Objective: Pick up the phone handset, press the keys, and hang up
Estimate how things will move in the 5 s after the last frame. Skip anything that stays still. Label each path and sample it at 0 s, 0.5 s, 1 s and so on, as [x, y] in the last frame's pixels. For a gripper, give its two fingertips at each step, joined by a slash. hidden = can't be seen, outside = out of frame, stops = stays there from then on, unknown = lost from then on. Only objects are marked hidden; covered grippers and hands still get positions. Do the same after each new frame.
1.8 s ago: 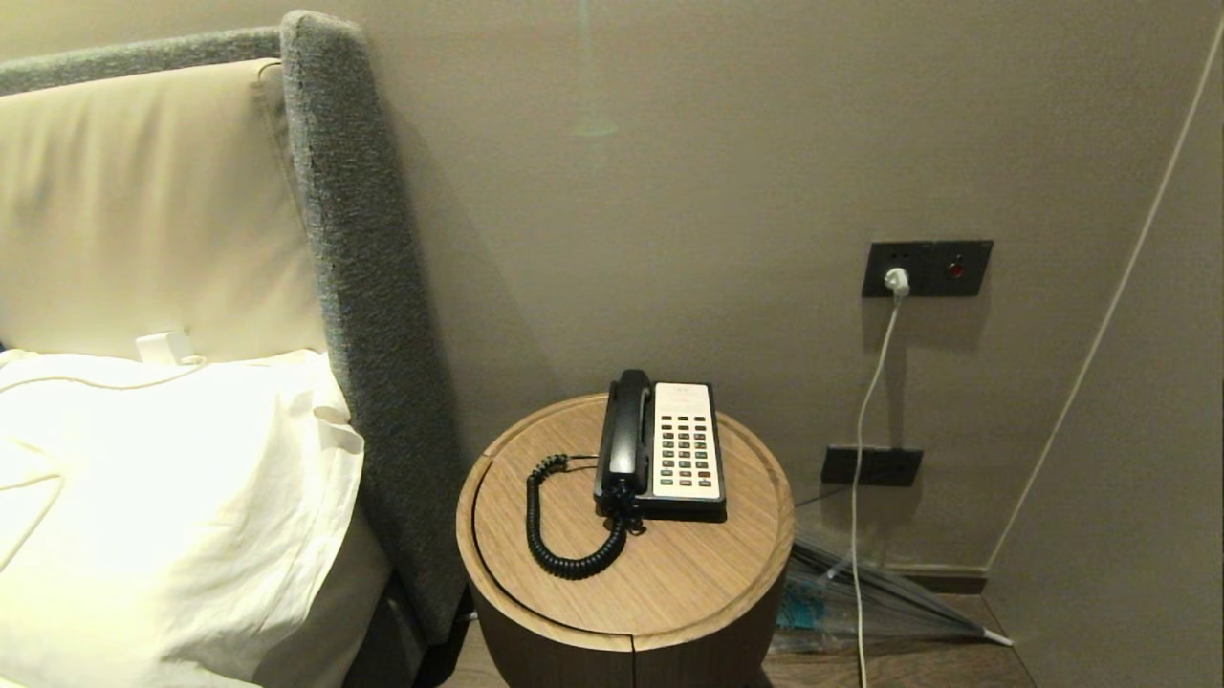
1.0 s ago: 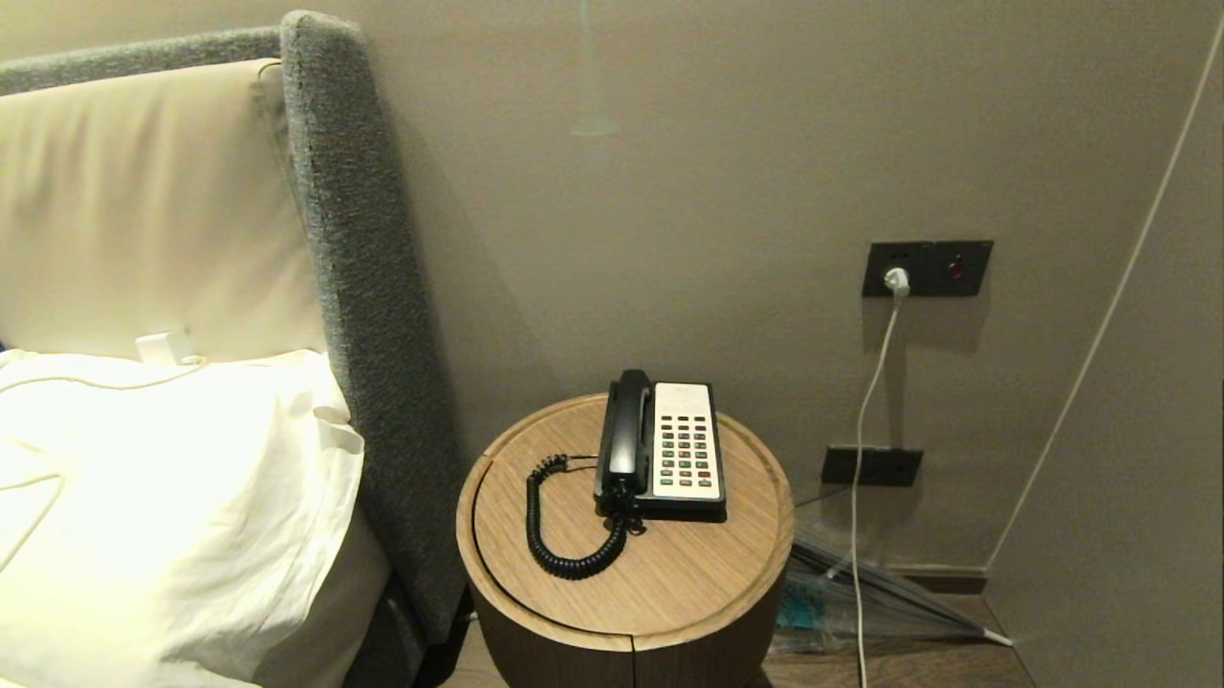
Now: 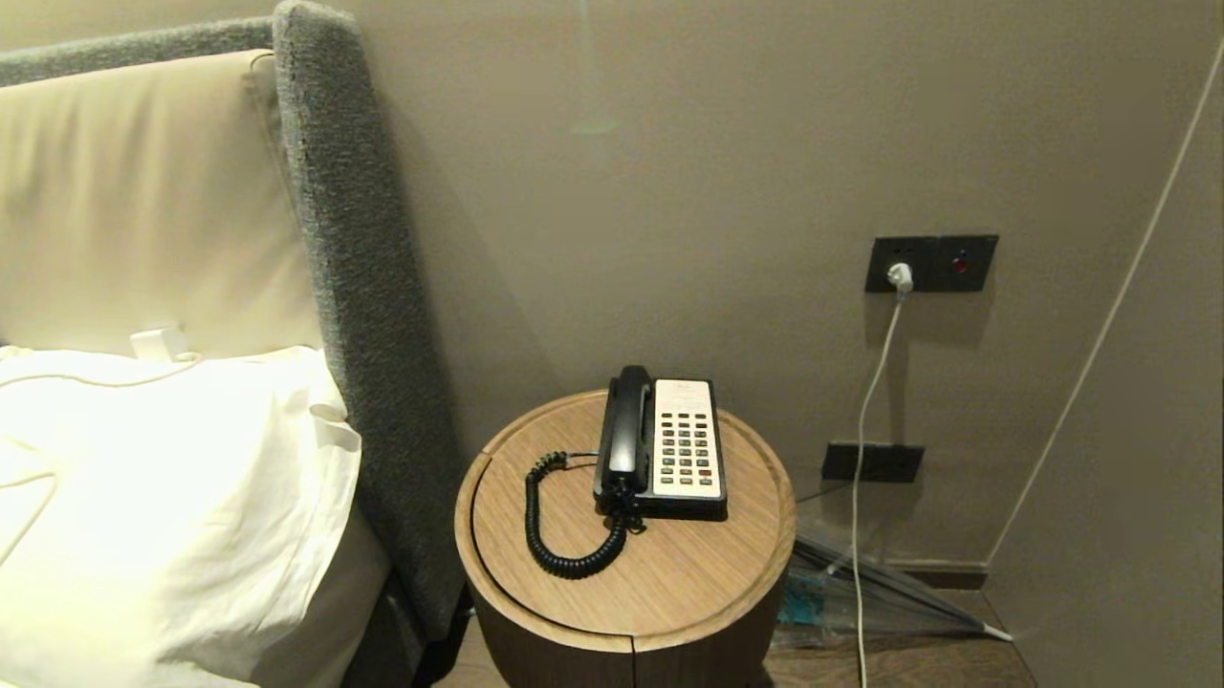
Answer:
black phone handset: [627, 432] [627, 418] [628, 403] [629, 391] stops
phone base with white keypad: [662, 449] [665, 436] [669, 423] [674, 412] stops
robot's left gripper: outside outside outside outside outside outside outside [202, 294]/[205, 294] [503, 317]/[546, 321] [542, 324]/[635, 346] [564, 337]/[673, 374]

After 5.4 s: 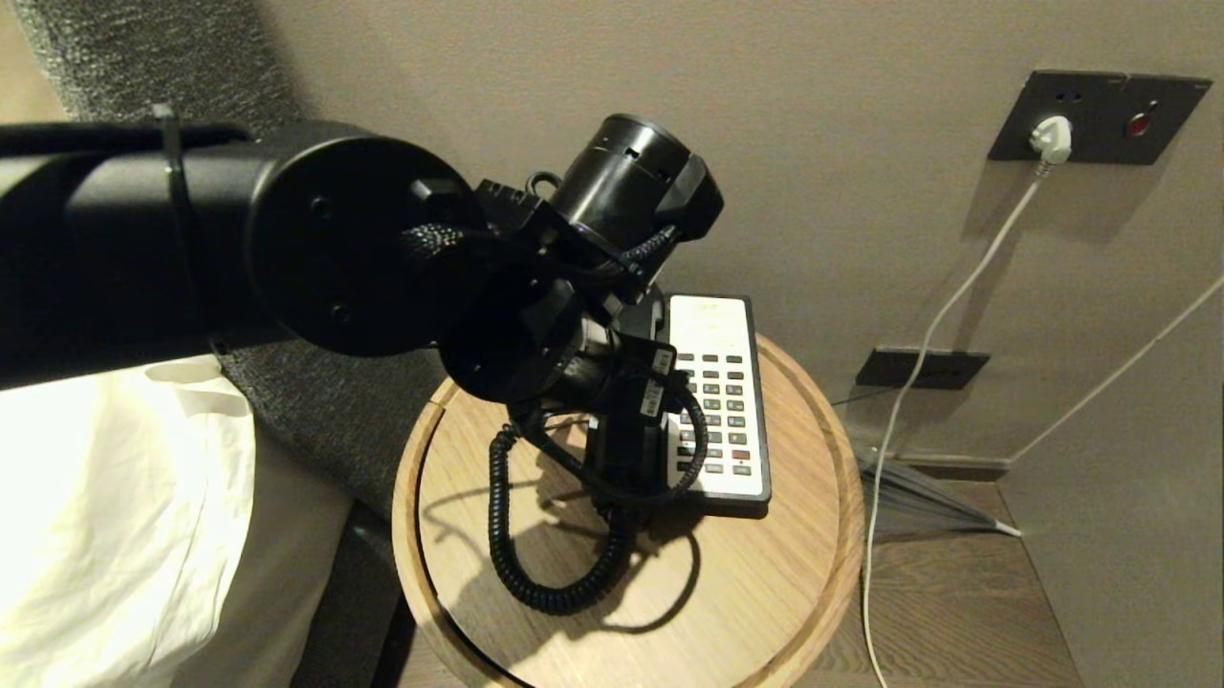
black phone handset: [631, 382] [628, 382] [626, 382] [621, 380] [610, 366] [579, 331] [393, 274] [122, 253] [29, 239] [17, 239] [14, 243]
robot's left gripper: [558, 345]/[674, 375] [571, 353]/[687, 376] [580, 357]/[670, 375] [606, 360]/[647, 368] [595, 344]/[638, 351] [568, 301]/[616, 306] [424, 204]/[485, 186] outside outside outside outside

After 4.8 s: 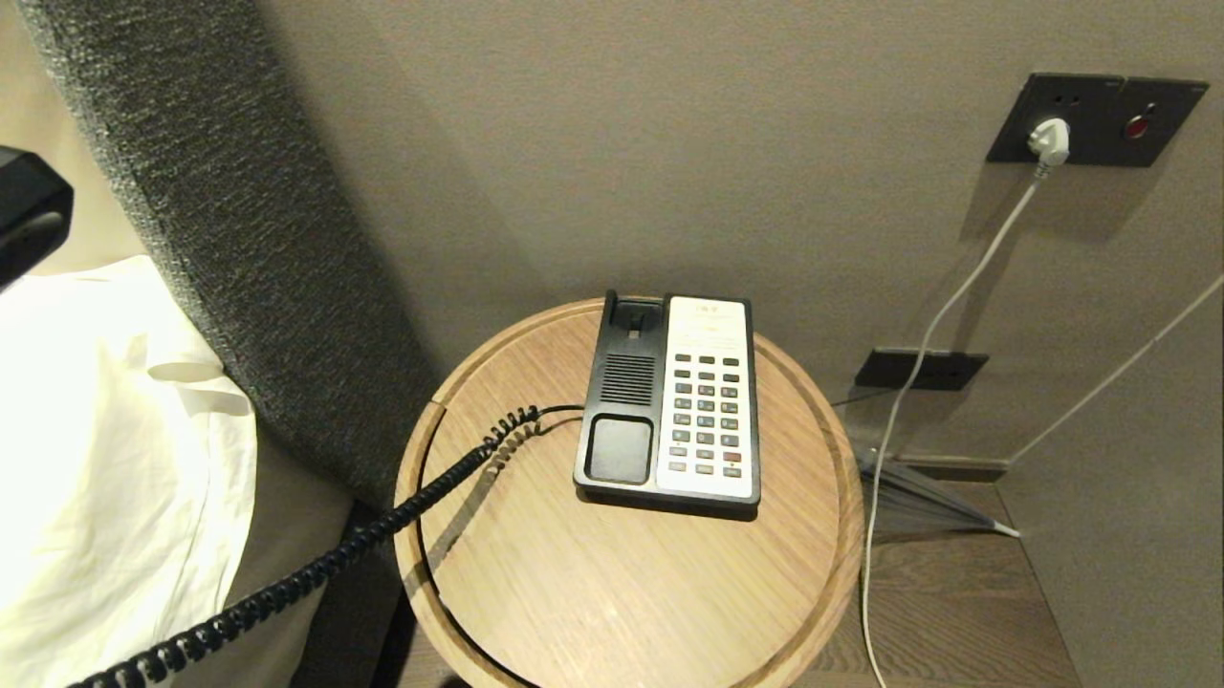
black phone handset: [10, 239] [20, 249] [29, 259] [33, 263] stops
robot's right gripper: outside outside [956, 323]/[958, 324] [818, 341]/[820, 341] [760, 384]/[762, 384] [752, 388]/[754, 388] [736, 390]/[739, 390] [731, 390]/[733, 390] [731, 388]/[733, 388] [736, 372]/[738, 372] [735, 383]/[737, 383]

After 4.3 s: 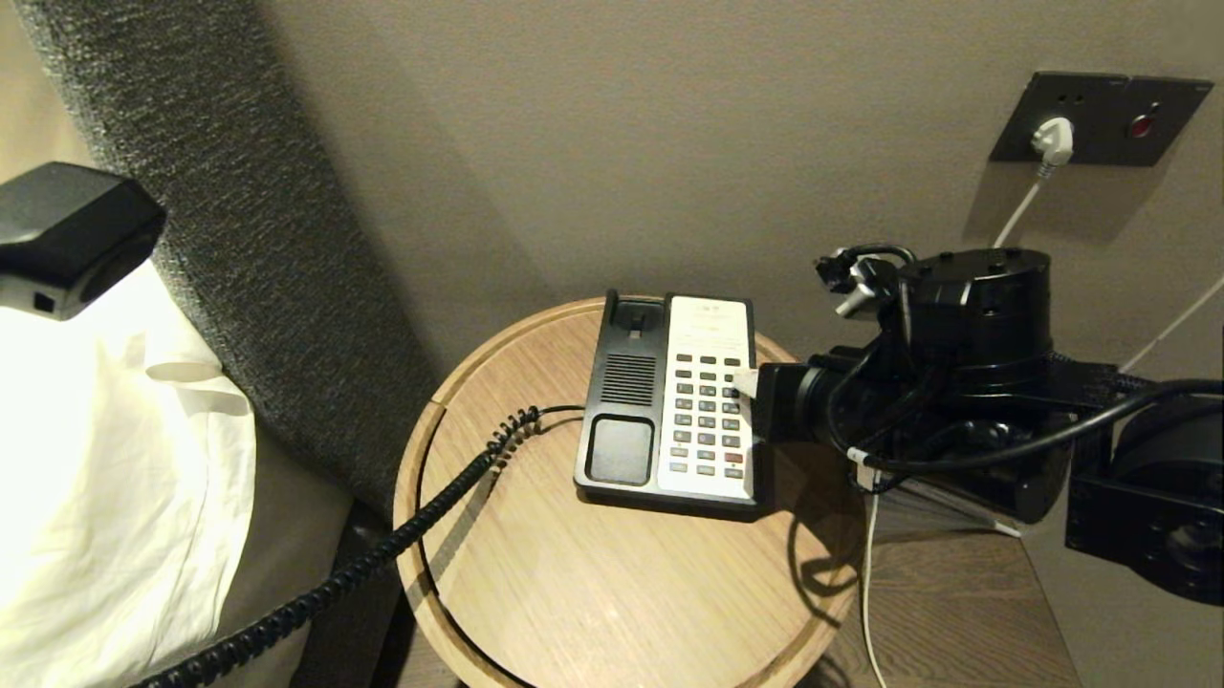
black phone handset: [33, 266] [32, 270] [31, 274] [31, 278] [31, 279] [34, 288] stops
robot's right gripper: [735, 375]/[737, 375] [735, 376]/[737, 376] [731, 395]/[733, 395] [730, 399]/[732, 399] [728, 404]/[730, 404] [729, 405]/[731, 405] [735, 402]/[737, 402] [740, 420]/[742, 419] [734, 420]/[736, 420] [731, 423]/[733, 422] [735, 413]/[737, 413]

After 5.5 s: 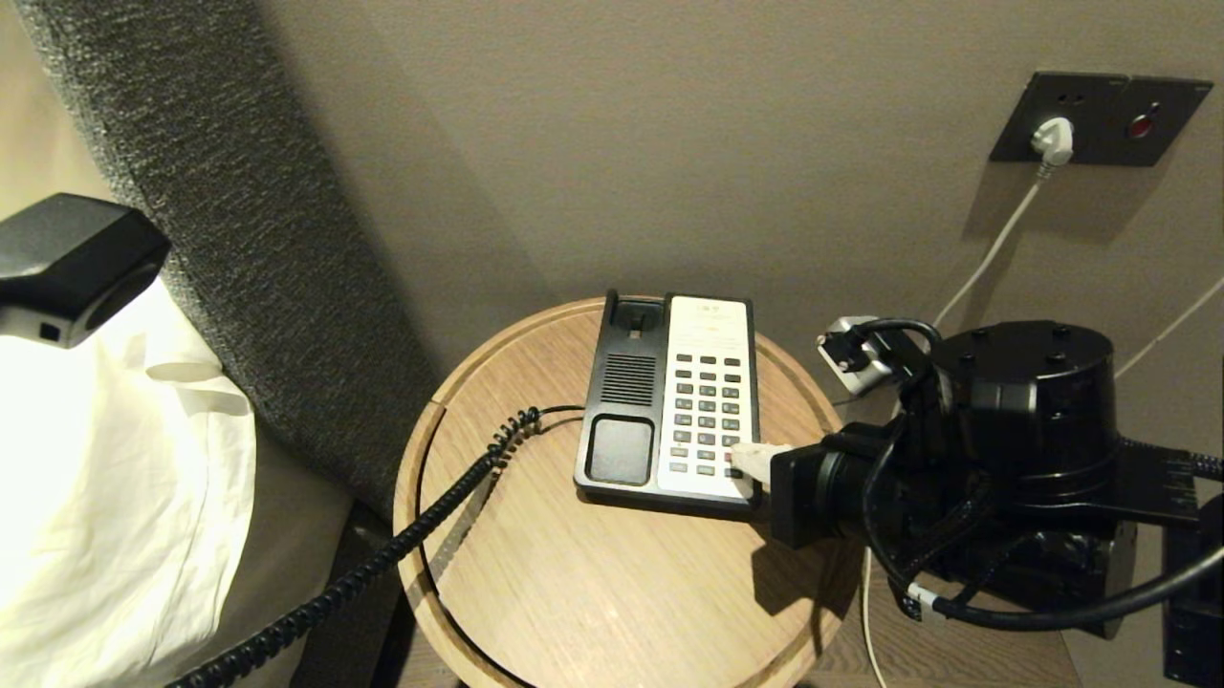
black phone handset: [38, 294] [38, 296] [35, 292] [34, 289] [37, 299] [41, 316] [53, 372] [310, 372] [516, 374] [610, 384] [620, 384]
robot's left gripper: outside outside outside outside outside outside outside [273, 344]/[324, 329] [521, 336]/[578, 335] [589, 359]/[638, 363] [599, 353]/[644, 355]
robot's right gripper: [734, 451]/[737, 450] [731, 459]/[733, 458] [732, 463]/[735, 463] [732, 469]/[734, 468] [732, 471]/[734, 470] [739, 459]/[741, 458] [766, 441]/[768, 440] [870, 423]/[872, 423] [959, 442]/[962, 442] [1005, 463]/[1007, 462] [1023, 497]/[1026, 496]

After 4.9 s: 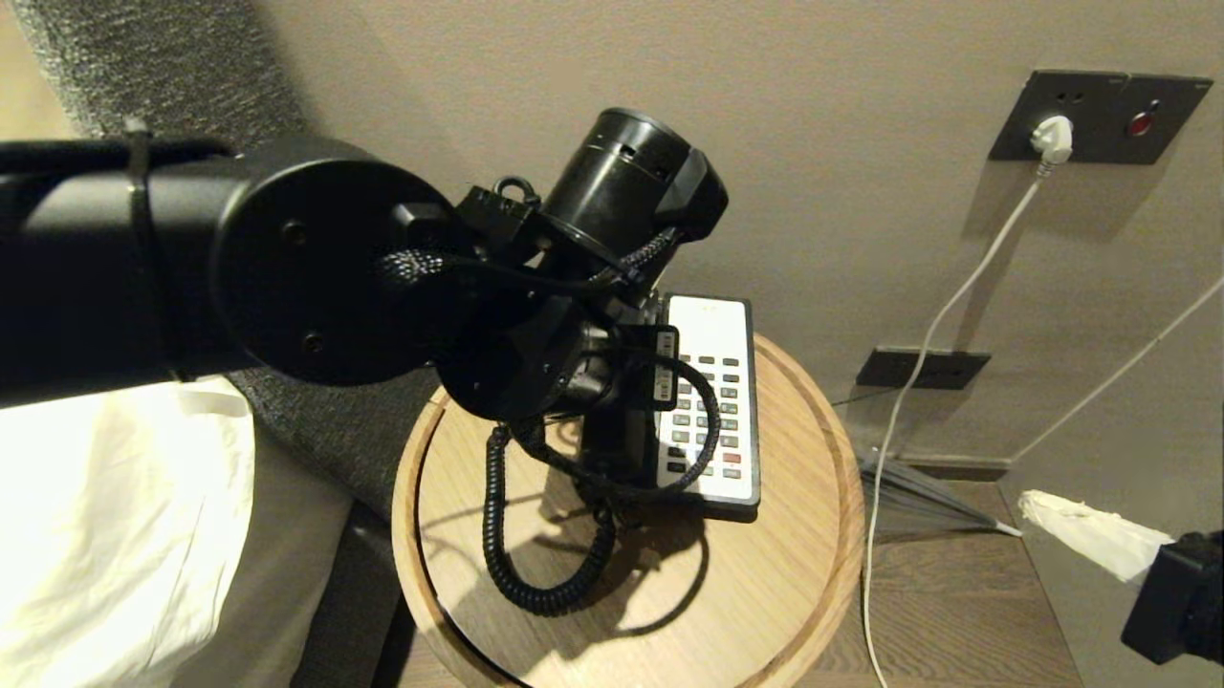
robot's left gripper: [595, 351]/[642, 353] [601, 359]/[646, 362] [595, 363]/[638, 367] [587, 358]/[630, 363] [590, 363]/[633, 369] [580, 358]/[655, 368] [549, 326]/[658, 333] [451, 279]/[505, 275] [256, 206]/[261, 203] [160, 189]/[165, 185] [141, 183]/[146, 179]
robot's right gripper: [1019, 492]/[1021, 491] [1027, 501]/[1029, 500] [1028, 509]/[1030, 508] [1030, 533]/[1032, 533] [1032, 535]/[1034, 534] [1031, 542]/[1033, 542] [1028, 550]/[1030, 549] [984, 517]/[986, 517] [816, 438]/[818, 437] [733, 467]/[735, 466] [717, 463]/[720, 462]

